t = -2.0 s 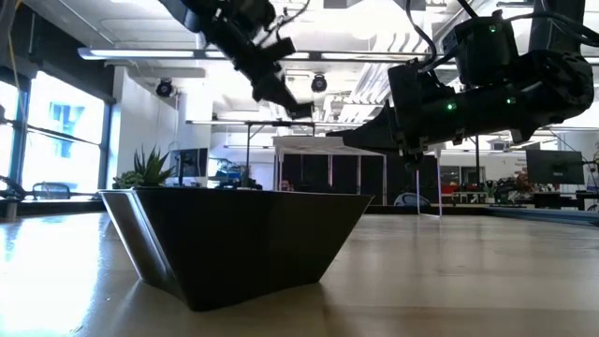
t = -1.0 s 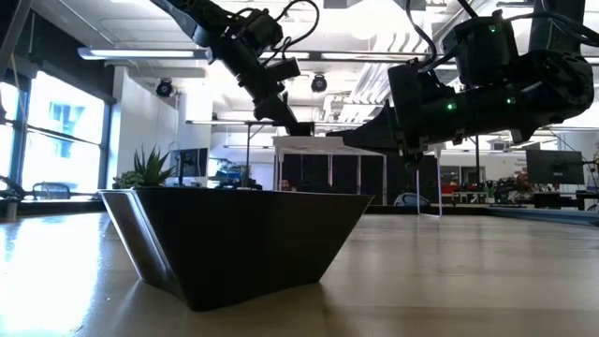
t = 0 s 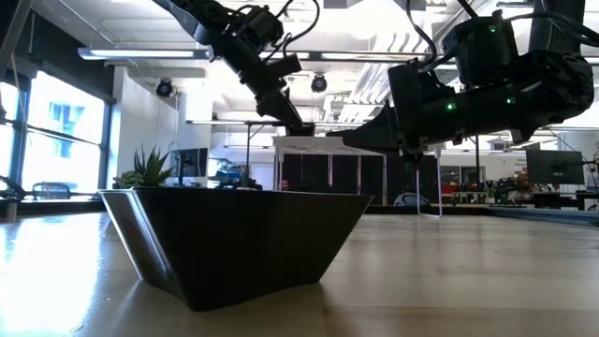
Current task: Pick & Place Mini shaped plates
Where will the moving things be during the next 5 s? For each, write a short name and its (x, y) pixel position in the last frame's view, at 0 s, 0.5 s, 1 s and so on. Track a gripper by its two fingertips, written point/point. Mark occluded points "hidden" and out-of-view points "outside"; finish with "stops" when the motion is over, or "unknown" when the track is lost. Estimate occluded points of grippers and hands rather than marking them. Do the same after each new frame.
robot's left gripper: (300, 125)/(300, 128) (296, 130)/(296, 131) (295, 130)/(295, 130) (294, 131)/(294, 131) (295, 117)/(295, 117) (296, 115)/(296, 115) (297, 118)/(297, 118) (295, 123)/(296, 123) (294, 122)/(295, 125) (288, 112)/(288, 112) (255, 102)/(255, 102)

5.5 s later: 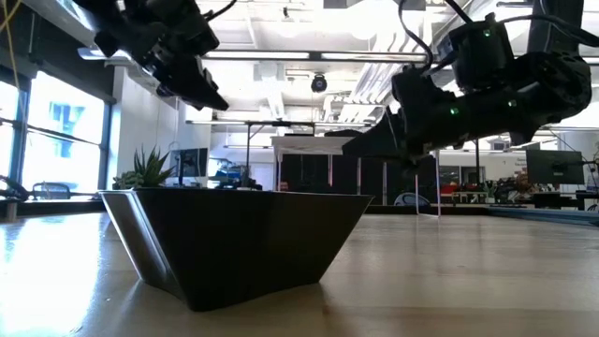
black star-shaped plate: (236, 243) (236, 243) (236, 243) (237, 232) (242, 177) (308, 141) (423, 199) (440, 210) stops
robot's left gripper: (226, 109)/(226, 109) (229, 118)/(229, 118) (227, 125)/(227, 125) (226, 127)/(226, 127) (225, 127)/(225, 127) (225, 129)/(225, 129) (225, 128)/(225, 128) (225, 128)/(225, 128) (229, 122)/(229, 122) stops
robot's right gripper: (343, 148)/(343, 148) (327, 170)/(328, 173) (322, 128)/(329, 146) (290, 203)/(302, 213) (295, 215)/(296, 215) (326, 121)/(326, 121) (428, 191)/(428, 191) (447, 201)/(447, 202) (439, 192)/(443, 193) (430, 148)/(435, 150) (422, 181)/(432, 180)

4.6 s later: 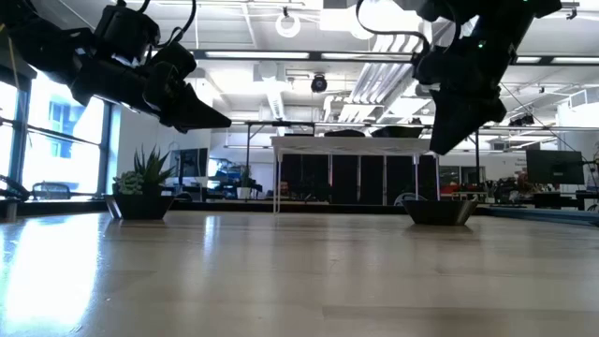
black star-shaped plate: (440, 213) (440, 213) (441, 213) (441, 213) (441, 213) (440, 211) (431, 186) (425, 139) (392, 80) (392, 95) (392, 111)
robot's right gripper: (432, 152)/(438, 154) (424, 188)/(434, 187) (426, 206)/(432, 206) (416, 190)/(427, 192) (423, 202)/(429, 202) (432, 203)/(433, 203) (426, 165)/(426, 165) (423, 119)/(423, 119) (390, 63)/(391, 63) (385, 98)/(385, 98) (388, 106)/(388, 106)

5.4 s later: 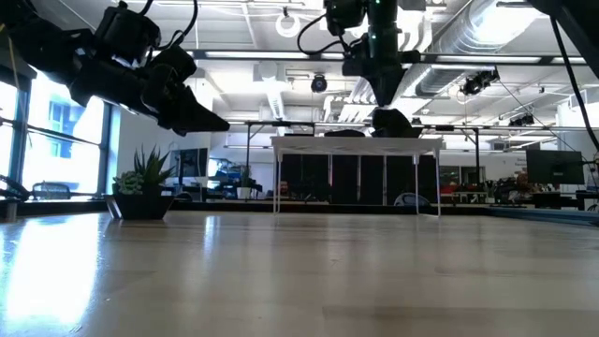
robot's left gripper: (230, 127)/(230, 127) (230, 128)/(230, 128) (228, 132)/(228, 132) (228, 133)/(228, 133) (228, 133)/(228, 133) (228, 132)/(228, 132) (228, 131)/(228, 131) (223, 138)/(223, 138) stops
robot's right gripper: (386, 107)/(391, 105) (387, 107)/(389, 107) (387, 107)/(393, 106) (386, 107)/(390, 106) (381, 108)/(387, 107) (383, 108)/(384, 108) (389, 89)/(389, 89) (391, 90)/(397, 90) (393, 114)/(397, 113) (392, 110)/(395, 108) (397, 110)/(400, 107)

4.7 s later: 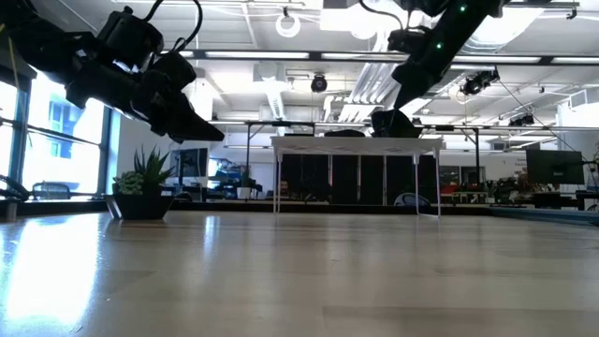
black star-shaped plate: (393, 124) (396, 114) (399, 105) (401, 102) (398, 120) (401, 127) (401, 127) (404, 124) (409, 125) stops
robot's right gripper: (395, 108)/(399, 106) (397, 116)/(399, 113) (396, 114)/(396, 114) (399, 91)/(399, 91) (395, 115)/(395, 114) (394, 105)/(393, 103) (383, 128)/(383, 128) (391, 105)/(391, 105) (383, 104)/(385, 105) (394, 117)/(395, 117) (388, 106)/(388, 106)

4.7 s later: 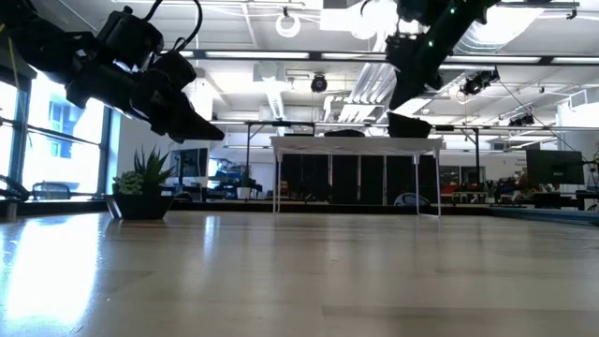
shallow black mini dish: hidden hidden hidden hidden hidden hidden (595, 224) (447, 165) (372, 168) (324, 190) (276, 213)
robot's right gripper: (390, 111)/(391, 111) (385, 118)/(386, 118) (387, 113)/(388, 113) (412, 109)/(412, 110) (567, 173)/(558, 183) outside outside (465, 165)/(465, 167) (341, 182)/(342, 184) (306, 197)/(308, 199) (317, 173)/(318, 173)

